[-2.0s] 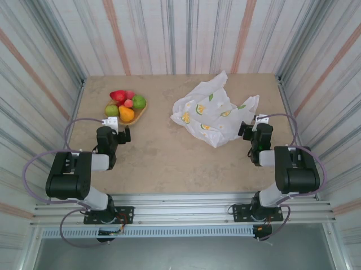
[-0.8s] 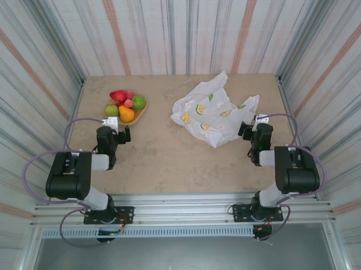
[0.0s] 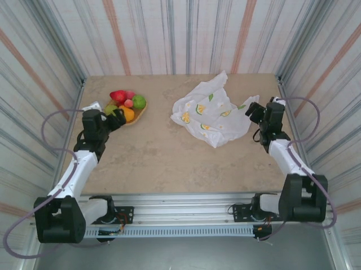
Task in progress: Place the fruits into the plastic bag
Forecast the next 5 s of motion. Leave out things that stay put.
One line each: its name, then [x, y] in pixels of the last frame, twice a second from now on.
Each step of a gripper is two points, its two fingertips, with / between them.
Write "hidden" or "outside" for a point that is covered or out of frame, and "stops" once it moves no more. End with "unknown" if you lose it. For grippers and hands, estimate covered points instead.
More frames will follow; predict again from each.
white plastic bag with lemon print: [213, 113] [213, 113] [217, 106] [217, 86] [207, 110] [196, 116] [196, 114] [182, 130] [179, 134] [192, 135] [202, 136]
robot's left gripper: [106, 120]/[122, 111] [130, 130]/[146, 124] [124, 125]/[141, 119] [127, 94]/[146, 99] [174, 80]/[190, 99] [193, 83]/[199, 89] [189, 85]/[189, 85] [180, 88]/[180, 87] [174, 88]/[174, 88] [165, 97]/[167, 95] [151, 119]/[163, 112]
robot's right gripper: [252, 104]/[268, 114] [244, 118]/[251, 124] [243, 97]/[244, 97] [228, 80]/[228, 80] [214, 95]/[214, 95] [210, 99]/[210, 99] [207, 83]/[214, 81] [215, 106]/[231, 102] [204, 140]/[220, 139] [209, 132]/[216, 133] [222, 114]/[235, 114]

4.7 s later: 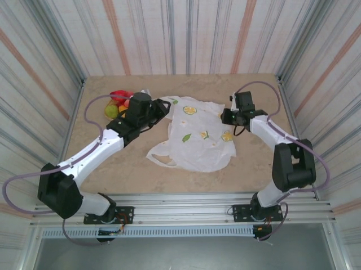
white plastic bag with lemon print: [197, 135] [206, 136] [216, 137] [225, 138] [225, 136] [225, 134] [224, 132] [221, 134] [218, 135] [216, 135] [213, 139]
robot's left gripper: [162, 110]/[169, 104] [144, 141]/[158, 135] [165, 151]/[175, 149] [195, 157]/[208, 163] [156, 142]/[172, 146] [145, 144]/[160, 142] [160, 141]/[176, 142] [173, 138]/[190, 142] [178, 128]/[188, 132] [189, 117]/[189, 117] [195, 120]/[195, 120]
robot's right gripper: [221, 117]/[227, 118] [213, 114]/[230, 111] [198, 121]/[215, 119] [211, 119]/[229, 118] [202, 142]/[219, 132] [212, 139]/[217, 133] [227, 115]/[227, 115] [223, 121]/[223, 121] [222, 121]/[222, 121] [217, 123]/[223, 120] [208, 129]/[218, 121]

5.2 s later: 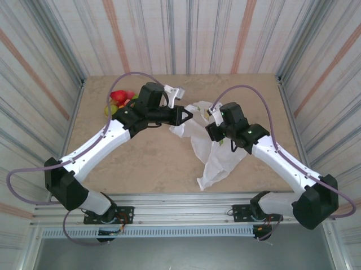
white plastic bag with lemon print: [212, 141] [212, 142] [213, 142] [214, 142] [215, 142] [210, 138] [209, 136] stops
robot's left gripper: [192, 116]/[192, 116] [192, 113]/[192, 113] [184, 113]/[184, 113] [172, 108]/[186, 108] [142, 103]/[156, 99] [115, 114]/[131, 104] [109, 102]/[124, 94] [113, 99]/[127, 91] [116, 99]/[128, 93] [118, 99]/[127, 94] [114, 94]/[123, 89]
robot's right gripper: [207, 129]/[219, 121] [200, 137]/[216, 130] [219, 123]/[219, 123] [218, 119]/[218, 119] [216, 122]/[216, 122] [214, 119]/[214, 119] [214, 115]/[214, 115] [213, 115]/[213, 115] stops

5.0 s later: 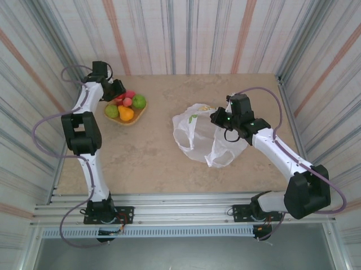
red apple: [120, 94] [116, 92] [119, 95] [121, 98] [121, 98] [117, 90] [126, 92] [187, 126] [192, 132] [194, 135] [199, 139]
robot's left gripper: [116, 96]/[125, 91] [111, 92]/[120, 86] [115, 97]/[124, 92] [116, 99]/[126, 93] [116, 99]/[126, 94] [114, 95]/[123, 89] [116, 95]/[124, 88] [190, 127]/[197, 129] [190, 135]/[199, 137] [189, 136]/[200, 140] [197, 141]/[206, 147]
robot's right gripper: [211, 116]/[211, 116] [210, 117]/[210, 117] [210, 117]/[210, 117] [209, 117]/[209, 117] [209, 118]/[209, 118] [209, 118]/[209, 118] [207, 119]/[207, 119] [205, 117]/[205, 117] [204, 116]/[204, 116] [201, 123]/[201, 123] [205, 120]/[205, 120]

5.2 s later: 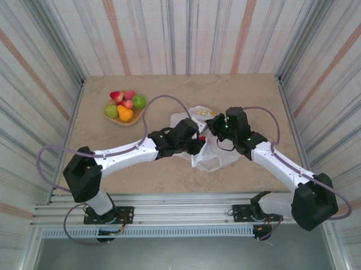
red apple: [200, 141] [200, 137] [200, 136] hidden [217, 138] hidden hidden hidden hidden hidden hidden
robot's left gripper: [197, 141]/[207, 146] [190, 133]/[201, 137] [195, 136]/[208, 140] [195, 130]/[209, 135] [189, 126]/[201, 132] [135, 107]/[149, 104] [118, 103]/[130, 97] [120, 97]/[128, 95] [124, 98]/[126, 97] [124, 96]/[124, 96] [124, 92]/[124, 92]
robot's right gripper: [206, 122]/[206, 122] [207, 121]/[207, 121] [207, 120]/[207, 120] [214, 121]/[214, 121] [216, 124]/[216, 124] [213, 122]/[213, 122] [212, 122]/[212, 122] stops

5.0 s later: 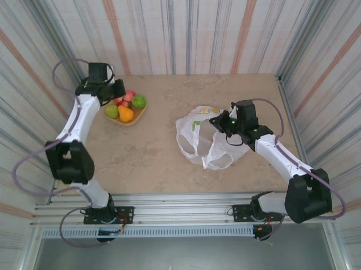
small pink peach: [127, 97] [180, 129] [204, 140] hidden [204, 144] hidden hidden hidden [208, 144] stops
robot's left gripper: [123, 90]/[123, 90] [179, 121]/[179, 122] [203, 131]/[203, 131] [206, 132]/[206, 132] [197, 131]/[198, 131] [194, 133]/[194, 133] [197, 130]/[200, 131] [193, 124]/[203, 129] [167, 129]/[178, 131] [165, 159]/[176, 159] [181, 160]/[192, 160]
robot's right gripper: [210, 121]/[210, 121] [210, 120]/[210, 120] [207, 122]/[207, 122] [205, 122]/[205, 122] [209, 122]/[209, 122] [210, 121]/[210, 121] [212, 121]/[212, 121] [216, 122]/[216, 122] stops

